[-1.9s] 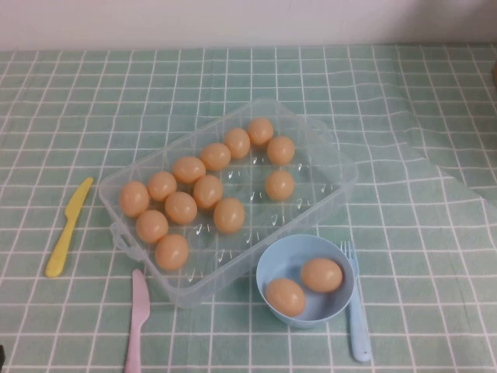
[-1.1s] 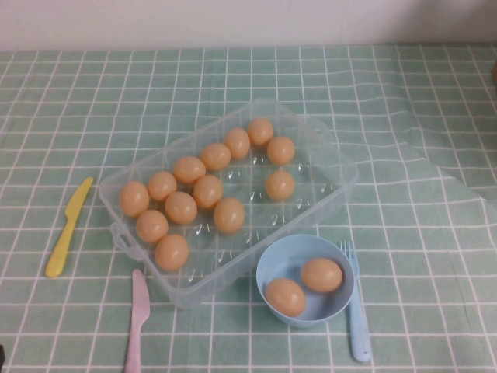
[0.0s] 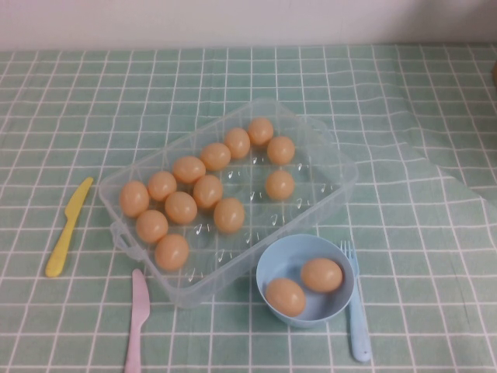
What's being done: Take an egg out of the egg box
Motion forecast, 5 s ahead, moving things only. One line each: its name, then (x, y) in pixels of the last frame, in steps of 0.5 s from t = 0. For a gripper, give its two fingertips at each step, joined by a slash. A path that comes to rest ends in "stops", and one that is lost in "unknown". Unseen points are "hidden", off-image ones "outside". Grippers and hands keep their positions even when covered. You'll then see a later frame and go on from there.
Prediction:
brown egg: (172, 252) (172, 252) (172, 252) (172, 252) (172, 252) (172, 252) (172, 252) (172, 252) (171, 252) (171, 254) (170, 226)
robot's left gripper: outside (7, 268)/(8, 268) (65, 211)/(65, 211) (174, 223)/(174, 223) (182, 227)/(194, 234) (161, 237)/(192, 251) (159, 242)/(192, 255) (158, 242)/(193, 256) (160, 244)/(194, 258) (162, 248)/(191, 261) (161, 221)/(185, 233)

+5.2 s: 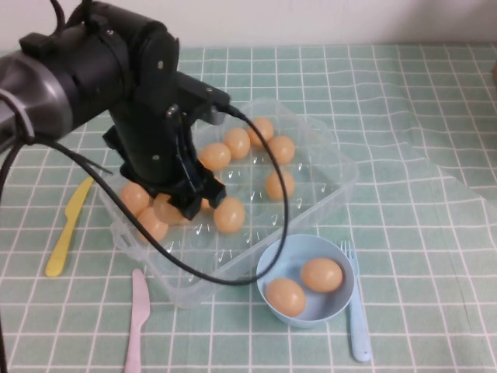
brown egg: (170, 207) (267, 236) (287, 259) (286, 262) (286, 266) stops
brown egg: (322, 275) (322, 275) (322, 275) (322, 277) (322, 284) (326, 285) stops
robot's left gripper: (165, 196)/(189, 211) (272, 221)/(295, 241) (286, 250)/(307, 270) (282, 248)/(303, 271) (288, 215)/(312, 241) (245, 167)/(245, 168) (181, 205)/(181, 205) (174, 214)/(174, 214) (43, 216)/(43, 216) outside outside

